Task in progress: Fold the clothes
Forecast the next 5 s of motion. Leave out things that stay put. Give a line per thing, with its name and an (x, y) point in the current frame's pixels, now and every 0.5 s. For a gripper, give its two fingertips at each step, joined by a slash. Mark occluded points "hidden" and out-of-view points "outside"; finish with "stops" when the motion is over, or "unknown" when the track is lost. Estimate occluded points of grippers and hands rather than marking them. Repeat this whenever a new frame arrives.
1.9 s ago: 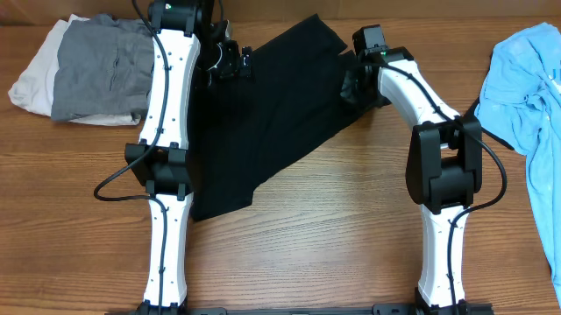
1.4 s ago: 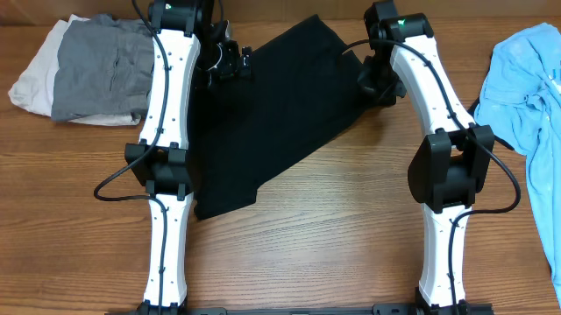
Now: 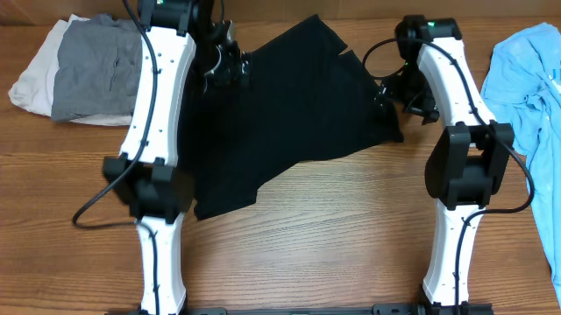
black T-shirt: (265, 112) (265, 112) (265, 112) (265, 112) (265, 112) (265, 112) (265, 112) (265, 113) (267, 114) (269, 116) (273, 121)
robot's left gripper: (213, 94)/(252, 89) (228, 166)/(270, 166) (237, 196)/(277, 196) (234, 212)/(273, 210) (229, 205)/(266, 204) (229, 194)/(267, 193) (231, 193)/(260, 192) (239, 194)/(251, 193) (237, 199)/(238, 199) (233, 198)/(233, 198) (227, 211)/(227, 211)
robot's right gripper: (384, 112)/(422, 123) (373, 85)/(408, 95) (372, 81)/(400, 85) (353, 92)/(380, 94) (350, 99)/(374, 100) (353, 100)/(367, 100) (363, 101)/(365, 102) (364, 102)/(365, 102) (375, 100)/(375, 100) (396, 84)/(396, 84) (410, 118)/(410, 118)

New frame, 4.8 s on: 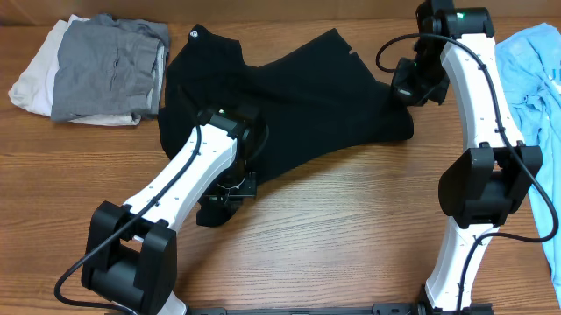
black T-shirt: (271, 118) (277, 124) (283, 131) (286, 139) (288, 144) (288, 144) (288, 144) (288, 144) (293, 145) (315, 144) (321, 144)
robot's left gripper: (229, 205)/(230, 205) (226, 214)/(226, 214) (222, 222)/(222, 222) (223, 231)/(234, 232) (219, 214)/(253, 215) (223, 191)/(223, 191) (222, 207)/(222, 207) (225, 212)/(225, 212) (225, 211)/(225, 211) (226, 208)/(227, 208) (232, 173)/(232, 173)
robot's right gripper: (404, 105)/(404, 105) (417, 125)/(417, 125) (428, 151)/(428, 151) (424, 172)/(427, 173) (404, 132)/(442, 150) (386, 112)/(386, 112) (369, 120)/(369, 120) (372, 126)/(372, 126) (387, 125)/(387, 125) (416, 129)/(416, 129) (428, 94)/(449, 110)

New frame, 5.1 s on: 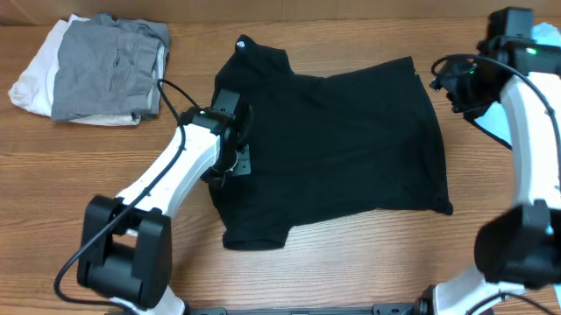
black T-shirt: (322, 144) (322, 144) (319, 146) (316, 148) (314, 150) (314, 150) (314, 150) stops
robot's left gripper: (231, 176)/(231, 176) (227, 201)/(227, 201) (219, 232)/(219, 232) (199, 217)/(200, 217) (199, 197)/(233, 187) (198, 197)/(239, 185) (198, 197)/(239, 185) (198, 196)/(239, 184) (205, 170)/(240, 161) (225, 115)/(225, 115) (222, 112)/(222, 112)
robot's right gripper: (430, 87)/(452, 103) (426, 89)/(446, 104) (427, 87)/(447, 102) (429, 98)/(442, 108) (423, 140)/(423, 140) (411, 175)/(412, 176) (414, 191)/(414, 191) (431, 213)/(431, 213) (431, 162)/(445, 180) (398, 153)/(409, 162) (400, 155)/(411, 164)

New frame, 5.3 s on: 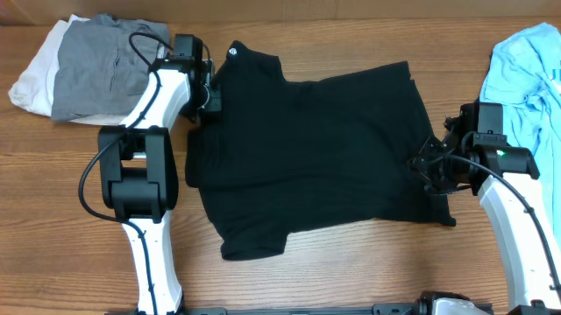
black T-shirt: (310, 153) (306, 151) (293, 146) (288, 144) (288, 144) (288, 144) (288, 144) (288, 145) (288, 145) (305, 151) (311, 153)
robot's left gripper: (210, 109)/(210, 109) (204, 90)/(211, 90) (151, 68)/(191, 65) (154, 66)/(197, 56) (188, 77)/(235, 70) (234, 165)/(253, 166) (246, 215)/(246, 215) (247, 230)/(247, 230) (246, 243)/(246, 243) (245, 249)/(245, 249) (255, 202)/(261, 202)
robot's right gripper: (402, 161)/(412, 169) (405, 166)/(415, 173) (402, 159)/(421, 173) (405, 152)/(418, 161) (406, 60)/(418, 67) (370, 64)/(371, 65) (369, 61)/(369, 61) (367, 71)/(367, 71) (378, 71)/(378, 71) (414, 76)/(414, 76) (430, 43)/(446, 54)

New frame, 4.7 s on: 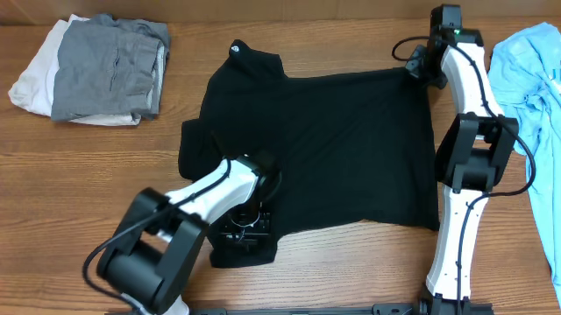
robot's left gripper: (247, 246)/(247, 246) (244, 170)/(280, 173) (213, 178)/(256, 178) (238, 191)/(246, 191) (245, 207)/(245, 207) (247, 217)/(247, 217) (245, 223)/(246, 223) (237, 240)/(237, 240) (231, 247)/(231, 247) (233, 234)/(233, 234) (237, 230)/(238, 230)
robot's right gripper: (420, 77)/(420, 77) (434, 17)/(472, 46) (446, 51)/(492, 81) (423, 178)/(428, 180) (407, 212)/(407, 212) (411, 215)/(411, 215) (421, 223)/(421, 223) (437, 228)/(437, 228) (450, 236)/(450, 236) (437, 208)/(437, 208) (416, 212)/(416, 212)

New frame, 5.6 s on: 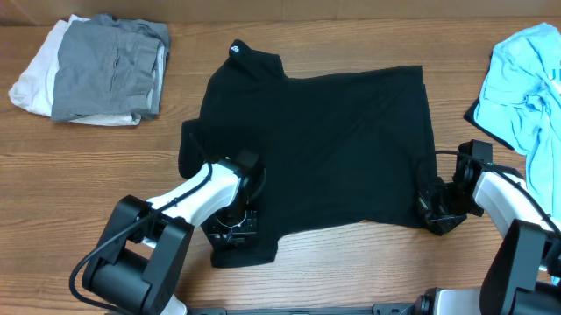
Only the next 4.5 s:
black T-shirt: (311, 153) (312, 157) (313, 161) (314, 165) stops
robot's left gripper: (236, 243)/(236, 243) (237, 257)/(237, 257) (233, 260)/(233, 260) (220, 150)/(259, 146) (201, 51)/(237, 46) (216, 55)/(243, 51) (234, 64)/(257, 62) (234, 61)/(259, 59) (236, 59)/(258, 58) (240, 56)/(254, 55)
robot's right gripper: (417, 215)/(417, 215) (428, 224)/(428, 224) (439, 231)/(439, 231) (448, 144)/(470, 176) (430, 58)/(461, 83) (409, 63)/(439, 83) (417, 68)/(451, 83) (410, 78)/(442, 89) (400, 79)/(429, 87) (410, 82)/(426, 86)

